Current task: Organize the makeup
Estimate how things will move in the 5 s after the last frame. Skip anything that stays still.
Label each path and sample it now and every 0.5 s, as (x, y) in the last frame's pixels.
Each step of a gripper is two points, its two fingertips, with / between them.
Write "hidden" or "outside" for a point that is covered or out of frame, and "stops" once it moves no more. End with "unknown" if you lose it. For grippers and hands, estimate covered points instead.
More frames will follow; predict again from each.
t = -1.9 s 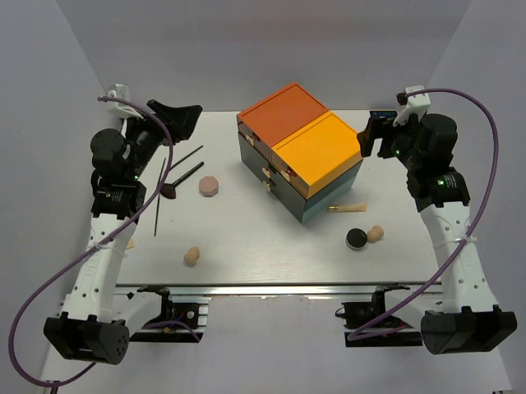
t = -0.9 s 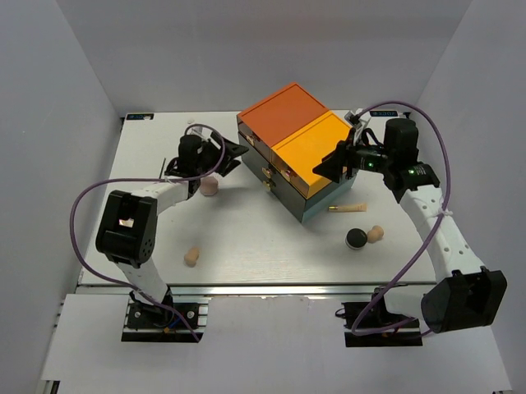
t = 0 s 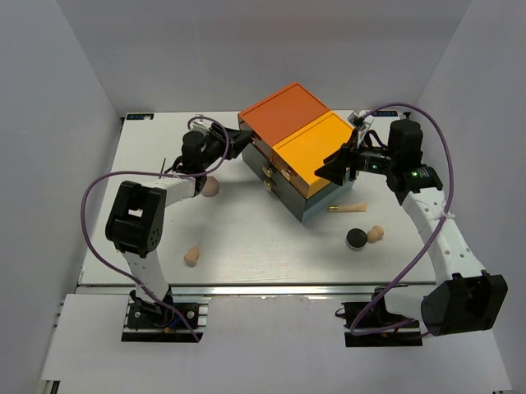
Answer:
pink octagonal compact: (209, 186) (209, 186) (209, 186) (209, 186) (210, 184) (212, 181) (212, 181) (209, 192) (216, 151) (235, 119) (241, 140)
small clear drawer with gold handle: (256, 138) (245, 141) (241, 144) stops
robot's left gripper: (251, 139)/(252, 133) (233, 146)/(235, 141) (223, 157)/(230, 146) (192, 174)/(205, 162) (182, 206)/(204, 195) (198, 189)/(220, 182) (203, 179)/(222, 174) (199, 196)/(217, 191) (205, 148)/(221, 140) (231, 115)/(246, 108) (232, 125)/(250, 116)
robot's right gripper: (314, 171)/(323, 161) (315, 172)/(323, 161) (315, 174)/(324, 162) (316, 180)/(324, 165) (315, 183)/(324, 168) (316, 184)/(325, 169) (316, 184)/(325, 169) (316, 184)/(325, 169) (316, 184)/(325, 169) (316, 186)/(325, 170) (317, 188)/(326, 172)

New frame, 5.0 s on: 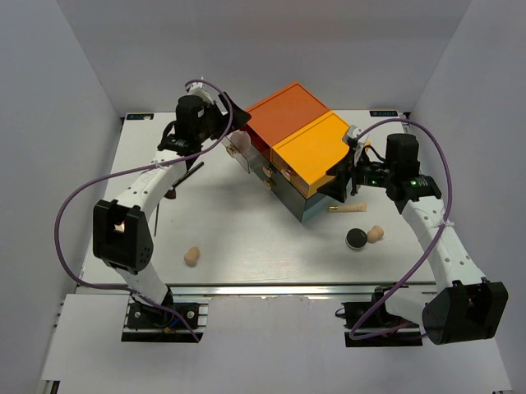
pink octagonal compact: (241, 141) (250, 144) (250, 144) (250, 144) (250, 144) (250, 144) (250, 144) (250, 144) (250, 144) (251, 144) (256, 142)
round black-lidded jar: (356, 239) (356, 239) (356, 239) hidden hidden (300, 236) (249, 136) (243, 137) (243, 138) (245, 142) (250, 138)
robot's left gripper: (231, 124)/(250, 116) (227, 110)/(227, 110) (190, 172)/(207, 159) (190, 178)/(207, 164) (189, 181)/(206, 167) (195, 184)/(209, 173) (199, 180)/(211, 169) (206, 181)/(218, 170) (208, 182)/(220, 171) (220, 171)/(226, 166) (243, 153)/(246, 151)
robot's right gripper: (317, 188)/(326, 172) (326, 192)/(328, 189) (345, 237)/(354, 215) (345, 246)/(360, 229) (349, 249)/(361, 236) (303, 249)/(294, 226) (238, 137)/(254, 122) (235, 137)/(251, 123) (232, 141)/(249, 127) (241, 120)/(255, 108) (304, 109)/(314, 101)

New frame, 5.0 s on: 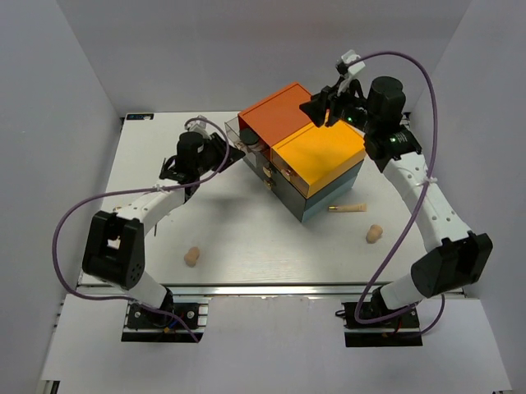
beige makeup sponge: (375, 234) (375, 234) (375, 234) (375, 234) (375, 234) (375, 234) (375, 234) (375, 234) (375, 234) (371, 231) (339, 206)
small clear drawer with gold handle: (247, 140) (258, 136) stops
small clear drawer with gold handle: (290, 173) (290, 171) (290, 171) (290, 171) (292, 171) (292, 171) (280, 180) (276, 183) stops
robot's left gripper: (239, 155)/(243, 152) (254, 148)/(259, 144) (253, 160)/(264, 151) (274, 170)/(284, 162) (282, 174)/(291, 167) (285, 171)/(289, 167) (257, 188)/(262, 185) (238, 197)/(254, 186) (203, 206)/(211, 189) (189, 241)/(200, 216) (184, 255)/(196, 230)
robot's right gripper: (300, 105)/(311, 98) (318, 121)/(332, 113) (321, 131)/(335, 123) (325, 130)/(339, 122) (325, 130)/(340, 122) (325, 133)/(339, 124) (316, 175)/(326, 152) (331, 200)/(334, 189) (368, 206)/(381, 205) (372, 231)/(383, 235) (367, 208)/(367, 208)

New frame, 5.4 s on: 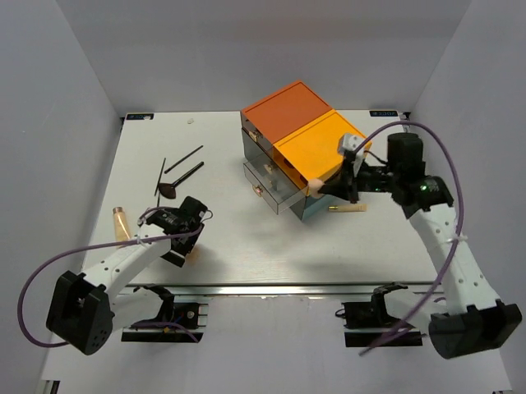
beige makeup sponge: (316, 188) (275, 175) (276, 185) (285, 193) (284, 193) (284, 193) (284, 193) (289, 188) hidden hidden hidden
beige makeup sponge: (192, 256) (193, 256) (197, 252) (208, 225) (237, 178) (263, 160) (267, 170) (271, 167) hidden hidden hidden
small clear drawer with gold handle: (276, 183) (276, 183) (276, 183) (276, 183) (276, 183) (276, 183) (276, 183) (279, 180) (283, 177) (288, 173) (292, 170)
robot's left gripper: (181, 257)/(194, 234) (184, 257)/(196, 239) (192, 253)/(193, 251) (201, 229)/(202, 227) (232, 150)/(233, 148) (262, 157)/(275, 145) (256, 136)/(256, 136) (205, 183)/(216, 169) (217, 199)/(231, 181) (244, 191)/(250, 181) (265, 166)/(270, 157)
robot's right gripper: (318, 188)/(318, 188) (275, 173)/(283, 160) (281, 163)/(295, 140) (291, 157)/(307, 135) (303, 155)/(321, 135) (308, 162)/(326, 144) (294, 179)/(294, 178) (245, 209)/(245, 209) (278, 183)/(278, 183) (278, 181)/(280, 174) (293, 166)/(301, 147)

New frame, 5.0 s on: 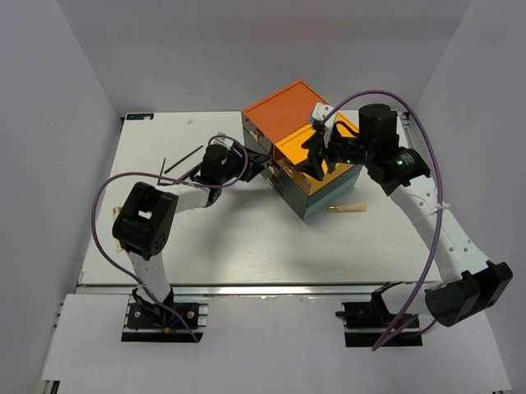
slim beige tube with gold cap: (348, 209) (348, 209) (348, 209) (348, 209) (348, 209) (341, 209) (312, 209) (284, 203) (268, 157) hidden hidden
wide clear drawer with gold handle: (275, 167) (276, 167) (273, 171) (268, 177) stops
robot's left gripper: (265, 166)/(270, 157) (270, 171)/(274, 164) (268, 172)/(270, 168) (253, 189)/(258, 181) (233, 194)/(246, 177) (194, 201)/(208, 182) (159, 202)/(180, 183) (123, 214)/(146, 197) (104, 229)/(128, 216) (97, 230)/(122, 219) (107, 226)/(131, 217)
robot's right gripper: (293, 166)/(301, 147) (301, 164)/(311, 146) (345, 159)/(359, 146) (354, 227)/(358, 202) (355, 223)/(359, 199) (355, 215)/(356, 205) (351, 224)/(351, 224) (290, 198)/(290, 198) (276, 171)/(281, 163) (267, 165)/(273, 154) (270, 158)/(274, 140)

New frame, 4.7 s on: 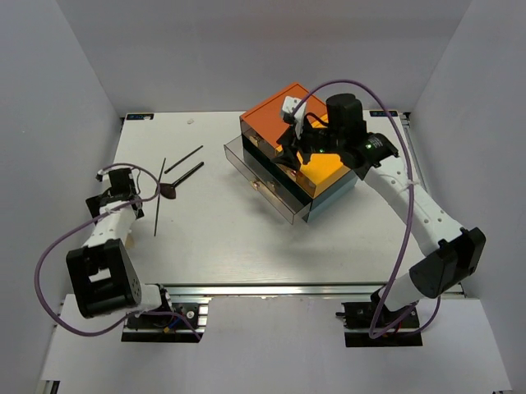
large beige foundation tube: (123, 228) (123, 228) (129, 229) (161, 202) (224, 171) (261, 163) (265, 174) (265, 176) (270, 172) hidden hidden
wide clear drawer with gold handle: (267, 178) (267, 178) (267, 178) (267, 178) (267, 178) (267, 178) (267, 178) (267, 178) (271, 175) (276, 171) (278, 170)
robot's left gripper: (99, 229)/(124, 219) (111, 221)/(134, 212) (120, 218)/(129, 213) (137, 196)/(143, 188) (219, 156)/(223, 148) (253, 147)/(255, 138) (252, 136)/(255, 121) (228, 136)/(228, 136) (251, 175)/(251, 175) (262, 176)/(268, 169) (265, 182)/(270, 176)
robot's right gripper: (270, 160)/(275, 143) (271, 159)/(276, 142) (280, 157)/(286, 140) (290, 163)/(297, 146) (299, 158)/(308, 142) (301, 159)/(311, 144) (303, 159)/(312, 144) (304, 156)/(312, 145) (306, 151)/(315, 141) stops

